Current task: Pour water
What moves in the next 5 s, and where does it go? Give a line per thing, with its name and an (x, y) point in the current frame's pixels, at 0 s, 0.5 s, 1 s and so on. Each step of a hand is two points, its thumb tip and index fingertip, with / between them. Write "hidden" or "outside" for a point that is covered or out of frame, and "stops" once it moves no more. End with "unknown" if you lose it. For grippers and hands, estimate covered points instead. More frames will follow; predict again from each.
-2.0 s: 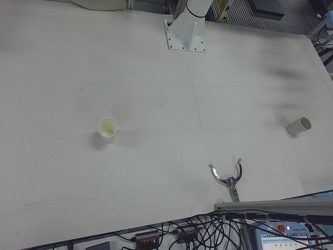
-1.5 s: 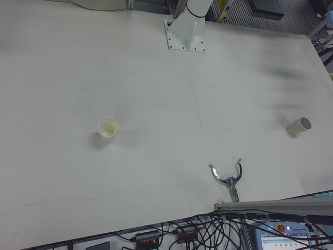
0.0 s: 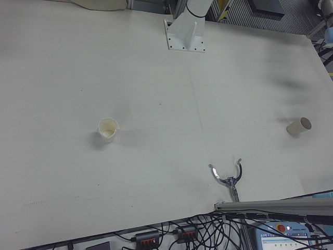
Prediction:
right robot hand: outside outside outside (307, 107)/(331, 138) (304, 111)/(329, 140) (299, 112)/(321, 143) (295, 114)/(315, 145) (292, 115)/(311, 147) (292, 115)/(309, 147) (293, 114)/(313, 146) (298, 111)/(322, 144)

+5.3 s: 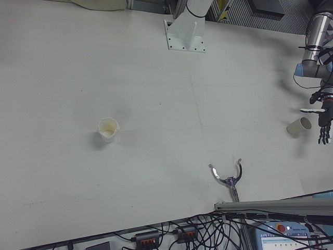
beige cylindrical cup: (299, 126) (299, 126) (298, 126) (297, 125) (297, 124) (301, 124) (306, 123) (316, 108) (319, 102) stops
right robot hand: (300, 110)/(328, 143) (296, 111)/(322, 143) (291, 112)/(315, 144) (286, 114)/(308, 145) (282, 115)/(302, 146) (287, 117)/(303, 138) (291, 119)/(304, 130) (302, 105)/(311, 114) (306, 100)/(312, 108) (304, 99)/(310, 108) (303, 97)/(309, 108)

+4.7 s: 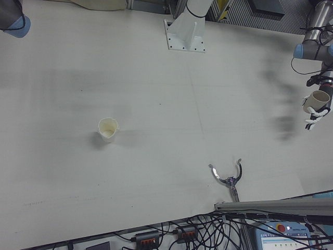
left robot hand: outside outside outside outside (40, 122)/(11, 175) (73, 121)/(48, 170) (95, 118)/(76, 163) (105, 114)/(94, 155) (109, 114)/(100, 153) (111, 115)/(102, 152) (113, 113)/(105, 151)
right robot hand: (303, 99)/(309, 108) (302, 96)/(310, 108) (301, 93)/(311, 109) stops

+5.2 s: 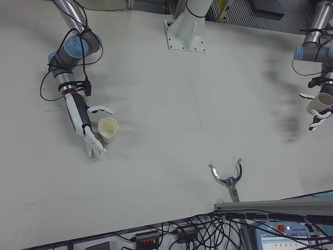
white paper cup: (108, 130) (106, 135) (110, 133) (113, 131) (114, 131) (115, 131) (115, 131) (114, 126) (108, 123) (101, 120) (104, 115)
beige cylindrical cup: (320, 104) (320, 104) (320, 103) (320, 103) (320, 103) (320, 104) (320, 104) (319, 105) (299, 98) (275, 90) (249, 84)
left robot hand: (114, 113)/(106, 151) (111, 124)/(105, 150) (112, 122)/(107, 149) (113, 121)/(108, 148) (115, 121)/(111, 147) (117, 122)/(115, 146) (120, 122)/(119, 145) (118, 119)/(121, 144) (111, 114)/(116, 143) (104, 110)/(109, 142) (107, 105)/(113, 139)
right robot hand: (299, 94)/(312, 110) (299, 94)/(312, 109) (299, 94)/(312, 109) (299, 94)/(312, 109) (299, 94)/(312, 109) (299, 94)/(312, 109) (299, 94)/(312, 110) (299, 95)/(312, 110) (280, 88)/(289, 104) (257, 80)/(263, 96) (233, 74)/(236, 91)

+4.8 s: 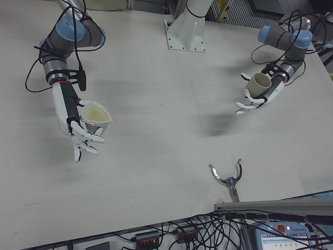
white paper cup: (96, 118) (122, 110) (147, 102) (160, 91) (167, 79) (175, 67) (166, 62) (146, 68) (119, 90) (92, 111) (84, 116)
beige cylindrical cup: (258, 85) (228, 84) (199, 82) (191, 83) (193, 84) (196, 85) (220, 97) (253, 110) (286, 114) (320, 117) (327, 117)
left robot hand: (99, 107)/(104, 141) (123, 100)/(133, 133) (148, 93)/(161, 126) (162, 82)/(178, 112) (171, 69)/(188, 95) (180, 56)/(199, 79) (172, 51)/(193, 79) (153, 57)/(171, 93) (129, 80)/(135, 118) (104, 102)/(98, 144) (97, 107)/(88, 149)
right robot hand: (241, 74)/(246, 91) (215, 73)/(216, 91) (189, 72)/(186, 92) (183, 73)/(179, 92) (185, 74)/(181, 91) (187, 76)/(183, 91) (208, 86)/(208, 104) (239, 98)/(243, 117) (271, 102)/(278, 120) (304, 106)/(313, 122) (313, 106)/(321, 122)

